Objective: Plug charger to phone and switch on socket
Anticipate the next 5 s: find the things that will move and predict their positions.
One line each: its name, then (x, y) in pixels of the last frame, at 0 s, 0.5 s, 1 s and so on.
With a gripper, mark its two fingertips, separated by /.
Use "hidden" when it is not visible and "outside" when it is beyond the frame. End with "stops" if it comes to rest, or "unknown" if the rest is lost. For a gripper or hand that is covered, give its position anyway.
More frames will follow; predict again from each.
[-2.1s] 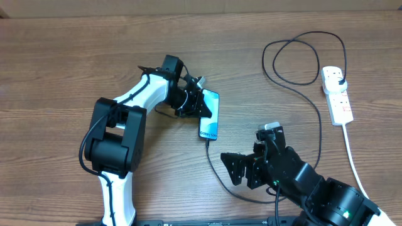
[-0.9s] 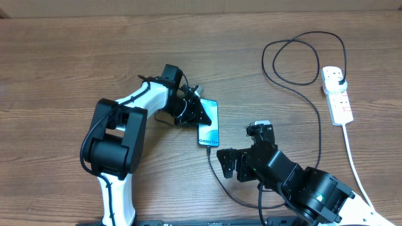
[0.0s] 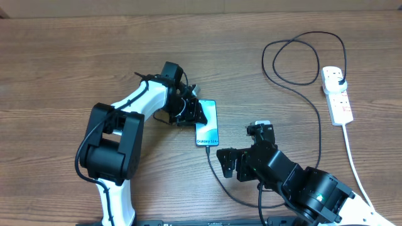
robot's left gripper: (197, 123)/(205, 121) (194, 121)/(206, 118) (188, 117)/(211, 114) (180, 121)/(205, 119) (152, 104)/(184, 106) (118, 109)/(156, 108) (87, 127)/(129, 120) (78, 133)/(121, 124) (78, 133)/(121, 124) (78, 137)/(121, 129) (78, 137)/(121, 129)
robot's right gripper: (220, 153)/(251, 149) (218, 153)/(249, 149) (255, 145)/(255, 145) (327, 129)/(327, 129) (364, 103)/(364, 103) (358, 90)/(358, 90) (353, 91)/(353, 91) (346, 93)/(346, 93) (344, 94)/(344, 94) (345, 94)/(345, 94) (358, 86)/(359, 86)

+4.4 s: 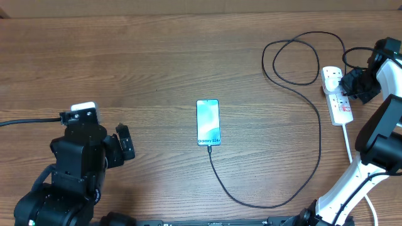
robot's left gripper: (78, 136)/(121, 128) (78, 137)/(121, 129) (74, 141)/(117, 132) (36, 177)/(81, 156) (21, 210)/(65, 185) outside/(74, 204) outside/(72, 222) outside/(71, 225) stops
robot's right gripper: (345, 94)/(345, 94) (349, 91)/(349, 91) (395, 65)/(395, 65) outside outside outside outside outside outside outside outside

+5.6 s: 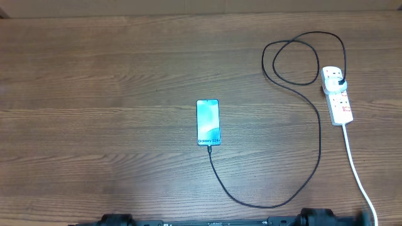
robot's left gripper: outside/(71, 225) outside outside outside outside outside (47, 209)/(87, 190) (97, 138)/(131, 134) (106, 133)/(138, 130) stops
robot's right gripper: (374, 215)/outside (304, 123)/(342, 117) (292, 123)/(326, 119) (289, 126)/(321, 124) stops

